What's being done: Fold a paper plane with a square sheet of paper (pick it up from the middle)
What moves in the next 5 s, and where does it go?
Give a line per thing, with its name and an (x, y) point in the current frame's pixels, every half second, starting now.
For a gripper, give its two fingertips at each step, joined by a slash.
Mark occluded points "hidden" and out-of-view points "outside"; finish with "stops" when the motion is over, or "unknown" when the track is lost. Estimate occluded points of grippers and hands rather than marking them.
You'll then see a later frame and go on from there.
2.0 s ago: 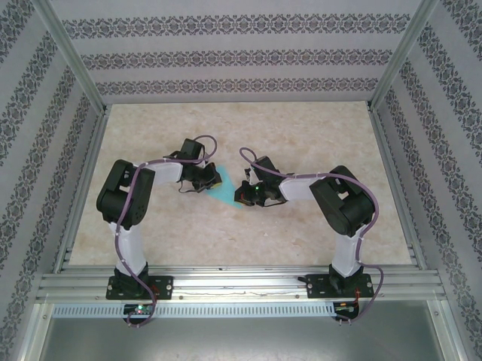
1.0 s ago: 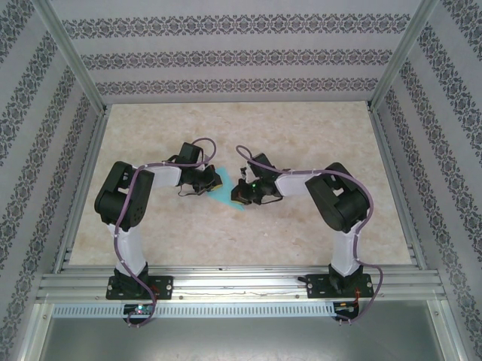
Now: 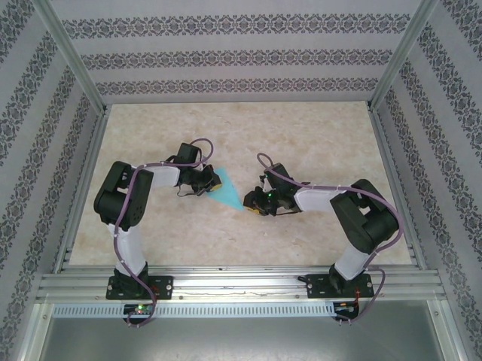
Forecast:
light blue folded paper: (223, 189) (223, 189) (223, 189) (223, 188) (224, 188) (240, 182) (265, 172) (259, 184) (227, 199) stops
robot's left gripper: (220, 186)/(220, 185) (219, 185)/(220, 185) (219, 185)/(219, 185) (220, 185)/(220, 185) (220, 185)/(220, 185) (208, 166)/(214, 161) (177, 173)/(196, 163) (158, 172)/(177, 160) (172, 171)/(185, 164) (204, 184)/(207, 182) (214, 188)/(216, 186)
robot's right gripper: (244, 206)/(249, 209) (242, 207)/(247, 210) (238, 209)/(243, 212) (236, 204)/(240, 207) (236, 199)/(238, 200) (251, 188)/(251, 188) (279, 182)/(279, 182) (270, 198)/(270, 197) (233, 212)/(240, 207) (231, 207)/(232, 207) (229, 213)/(229, 213)

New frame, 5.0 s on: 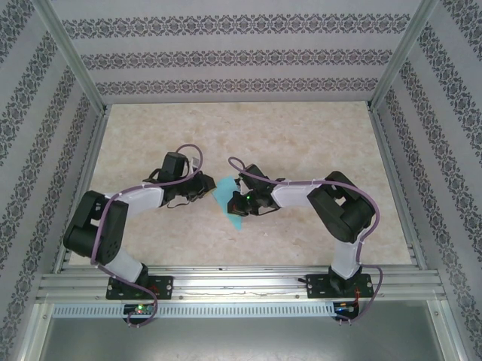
light blue folded paper: (229, 199) (231, 197) (233, 196) (233, 196) (233, 196) (238, 193) (244, 191) (246, 193) (246, 191) stops
robot's left gripper: (215, 188)/(217, 187) (223, 190)/(224, 189) (222, 195)/(223, 194) (223, 194)/(223, 194) (224, 194)/(225, 194) (230, 190)/(230, 190) (238, 188)/(238, 187) (240, 190)/(241, 189) (232, 182)/(239, 183) (234, 208)/(243, 215) (236, 202)/(244, 210)
robot's right gripper: (229, 213)/(229, 213) (227, 209)/(228, 209) (228, 206)/(230, 208) (244, 194)/(249, 197) (241, 196)/(246, 200) (240, 187)/(245, 191) (247, 185)/(249, 187) (252, 183)/(254, 184) (255, 184)/(255, 184) (253, 180)/(253, 180) (252, 180)/(252, 180)

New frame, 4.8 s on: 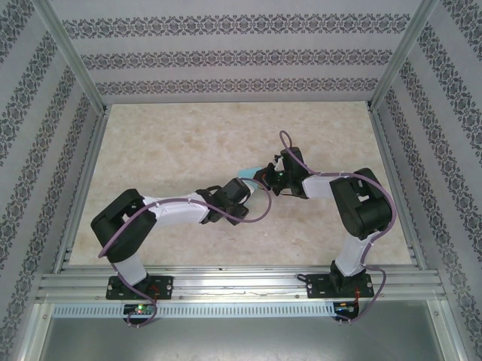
robot's left gripper: (233, 205)/(242, 212) (237, 203)/(245, 211) (236, 204)/(241, 209) (236, 205)/(240, 209) (234, 205)/(239, 210) (236, 205)/(239, 207) (238, 206)/(238, 206) (238, 210)/(238, 210) (242, 208)/(242, 208) (245, 208)/(245, 208) (248, 208)/(248, 208)
robot's right gripper: (252, 180)/(252, 180) (251, 181)/(252, 181) (251, 180)/(251, 181) (252, 180)/(252, 180) (252, 180)/(252, 180) (252, 180)/(252, 180) (253, 180)/(256, 184) (270, 174)/(276, 181) (272, 176)/(279, 181) (260, 188)/(263, 190) (250, 191)/(250, 192)

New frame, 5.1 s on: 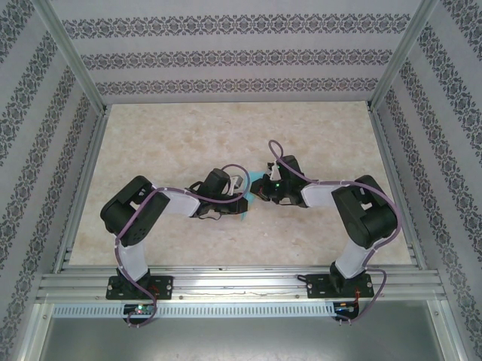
robot's left gripper: (248, 208)/(248, 208) (247, 208)/(248, 208) (247, 207)/(248, 207) (247, 207)/(248, 207) (247, 207)/(247, 207) (246, 206)/(246, 206) (246, 206)/(246, 206) (246, 206)/(246, 206) (243, 209)/(245, 208) (243, 213)/(245, 212) (242, 216)/(243, 216)

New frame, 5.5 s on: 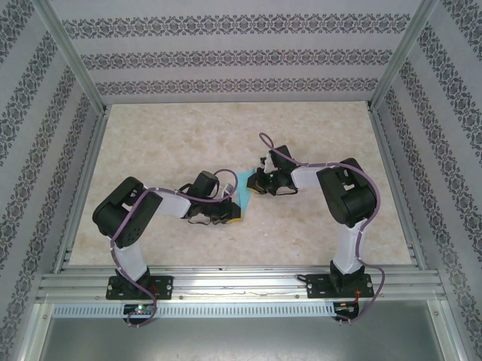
light blue folded paper: (244, 190) (244, 190) (244, 190) (244, 191) (244, 193) (243, 196) (243, 198) stops
robot's left gripper: (241, 219)/(243, 218) (238, 214)/(241, 212) (251, 197)/(251, 197) (250, 203)/(250, 203) (247, 208)/(248, 207) (245, 212)/(245, 211) (244, 215)/(244, 215) (242, 216)/(242, 216) stops
robot's right gripper: (246, 188)/(247, 189) (246, 188)/(247, 189) (246, 188)/(247, 189) (246, 188)/(247, 189) (246, 188)/(247, 189) (246, 185)/(248, 186) (244, 196)/(244, 196) (251, 185)/(251, 185) (258, 172)/(260, 173) (242, 196)/(243, 196) (244, 197)/(244, 197)

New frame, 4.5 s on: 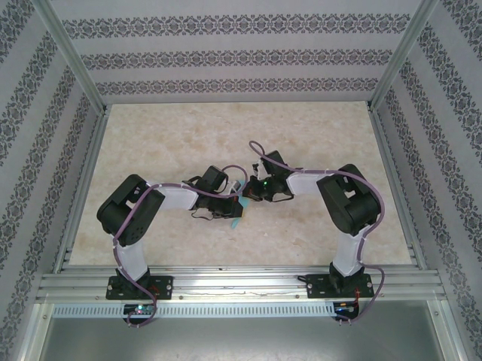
robot's left gripper: (242, 217)/(242, 217) (241, 219)/(242, 219) (237, 230)/(237, 230) (241, 224)/(241, 224) (245, 212)/(245, 212) (241, 216)/(241, 216) (241, 216)/(241, 216) (240, 217)/(240, 217) (240, 217)/(240, 217) (233, 231)/(233, 231) (232, 208)/(232, 208)
robot's right gripper: (242, 196)/(243, 196) (244, 197)/(244, 197) (244, 197)/(244, 197) (244, 197)/(244, 197) (244, 197)/(244, 197) (246, 194)/(246, 194) (245, 195)/(245, 195) (256, 177)/(256, 177) (245, 197)/(245, 197) (247, 196)/(247, 196) (245, 193)/(248, 194)

